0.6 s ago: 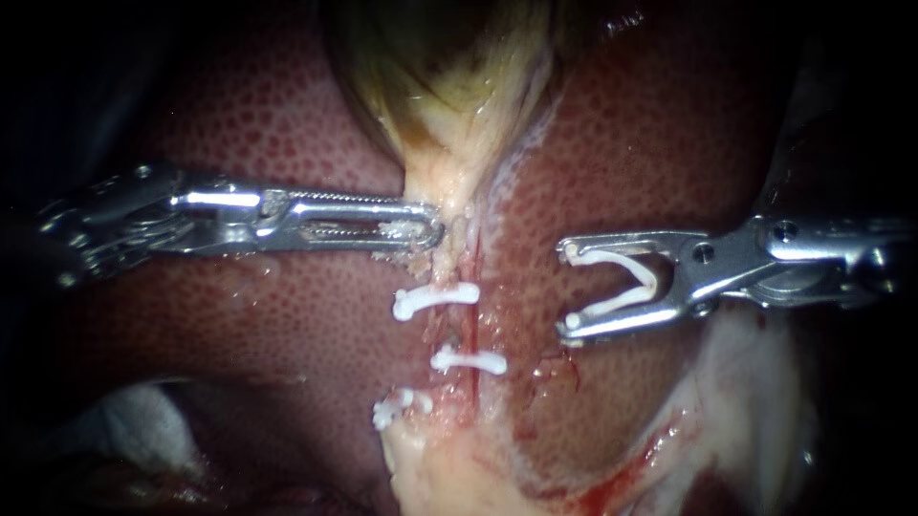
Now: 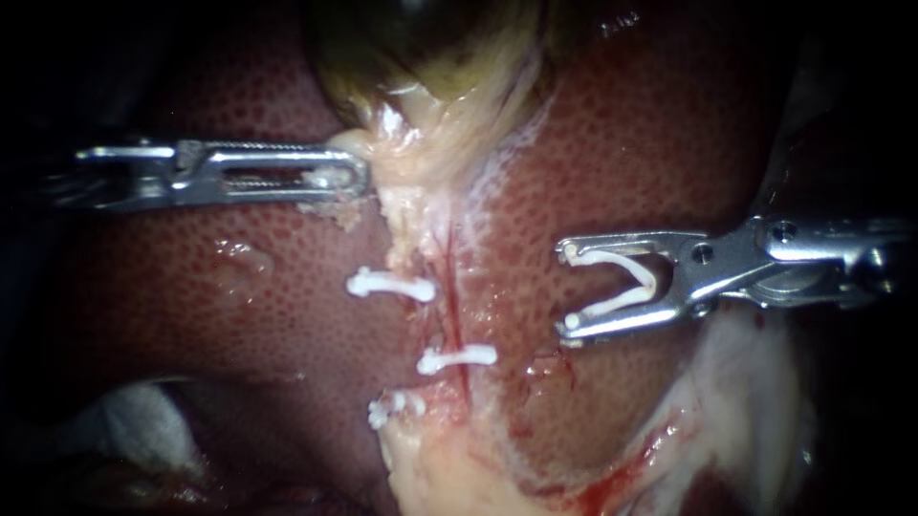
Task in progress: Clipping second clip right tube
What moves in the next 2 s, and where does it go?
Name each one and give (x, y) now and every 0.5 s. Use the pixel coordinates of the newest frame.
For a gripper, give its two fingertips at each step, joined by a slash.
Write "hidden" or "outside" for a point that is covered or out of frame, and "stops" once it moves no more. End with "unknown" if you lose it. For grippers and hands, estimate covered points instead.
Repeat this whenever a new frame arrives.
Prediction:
white surgical clip: (614, 285) (607, 287) (548, 312) (490, 337) (432, 363)
left gripper: (364, 168)/(364, 181) (337, 151)/(337, 163) (341, 154)/(341, 167) (345, 158)/(345, 171) (349, 162)/(349, 175)
right gripper: (559, 248)/(561, 334) (554, 249)/(555, 335) (499, 287)/(499, 350) (444, 325)/(442, 364) (389, 363)/(386, 378)

